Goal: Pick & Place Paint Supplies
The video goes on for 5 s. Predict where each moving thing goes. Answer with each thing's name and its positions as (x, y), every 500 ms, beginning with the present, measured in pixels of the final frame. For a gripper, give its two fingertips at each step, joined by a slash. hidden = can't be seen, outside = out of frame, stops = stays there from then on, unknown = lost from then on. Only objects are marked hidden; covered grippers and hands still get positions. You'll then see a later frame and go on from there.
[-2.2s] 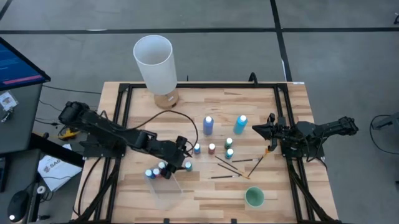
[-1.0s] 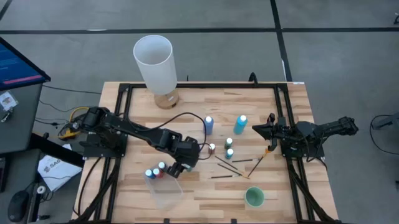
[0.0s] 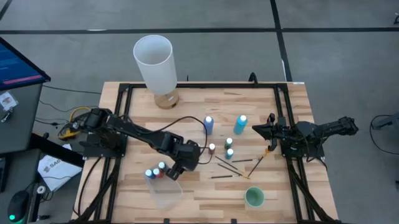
small teal paint bottle: hidden hidden hidden (172, 173) (159, 180) hidden hidden hidden hidden (152, 180) (152, 180)
robot's left gripper: (191, 163)/(186, 170) (190, 164)/(188, 168) (189, 162)/(187, 166) (171, 170)/(168, 175) (157, 176)/(155, 181) (154, 174)/(152, 178) (153, 176)/(152, 180) (152, 176)/(150, 181) (153, 175)/(150, 181) (157, 168)/(155, 175) (180, 136)/(179, 147)

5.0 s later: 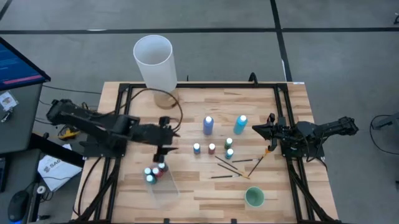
small blue paint bottle: (197, 149) (197, 149) (197, 149) (197, 149) (197, 149) (196, 149) (196, 149) (183, 162) (167, 177) (159, 178) (157, 177)
robot's left gripper: (180, 136)/(179, 147) (196, 134)/(194, 146) (200, 140)/(197, 151) (200, 142)/(197, 152) (199, 143)/(196, 153) (199, 145)/(196, 152) (197, 147)/(196, 150) (187, 152)/(186, 156) (167, 172)/(165, 175) (160, 174)/(158, 178) (159, 172)/(157, 176)

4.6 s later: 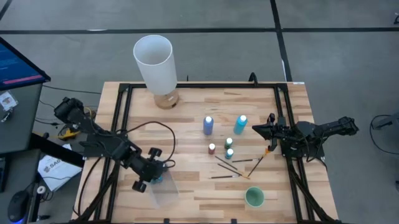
robot's left gripper: (160, 174)/(158, 177) (159, 172)/(157, 177) (160, 172)/(157, 177) (175, 155)/(173, 162) (193, 125)/(192, 135) (211, 122)/(209, 133) (227, 125)/(225, 135) (231, 129)/(230, 139) (233, 135)/(231, 145) stops

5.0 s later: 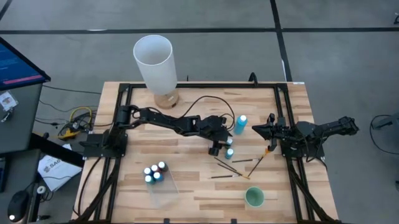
small green paint bottle: (228, 144) (228, 142) (228, 141) (215, 146) (195, 157) (174, 167) (166, 171) stops
robot's left gripper: (232, 138)/(230, 145) (231, 141)/(229, 146) (231, 144)/(230, 147) (220, 135)/(219, 139) (184, 161)/(182, 165) (169, 167)/(167, 171) (167, 168)/(165, 171) (168, 169)/(166, 172) (169, 167)/(166, 173) (169, 167)/(166, 172) (175, 155)/(172, 162)

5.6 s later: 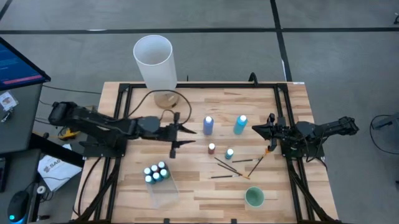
small red-brown paint bottle: (211, 149) (211, 149) (211, 149) (211, 149) (211, 149) (211, 149) (210, 151) (202, 157) (189, 165) (171, 176) (154, 186)
robot's left gripper: (196, 134)/(196, 141) (209, 141)/(207, 148) (215, 136)/(214, 148) (214, 140)/(213, 151) (214, 142)/(213, 151) (213, 143)/(212, 151) (213, 147)/(212, 150) (209, 151)/(208, 154) (178, 170)/(176, 174) (154, 186)/(151, 189) (154, 182)/(151, 186)

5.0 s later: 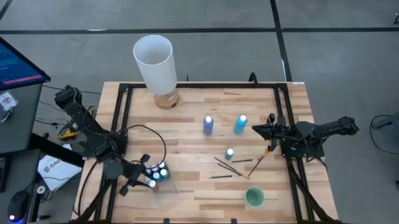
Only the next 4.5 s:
robot's left gripper: (154, 182)/(151, 186) (154, 182)/(151, 185) (154, 183)/(151, 187) (154, 182)/(150, 188) (156, 171)/(153, 179) (153, 135)/(152, 144) (185, 122)/(185, 131) (220, 127)/(221, 136) (222, 129)/(224, 141) (227, 132)/(228, 144)

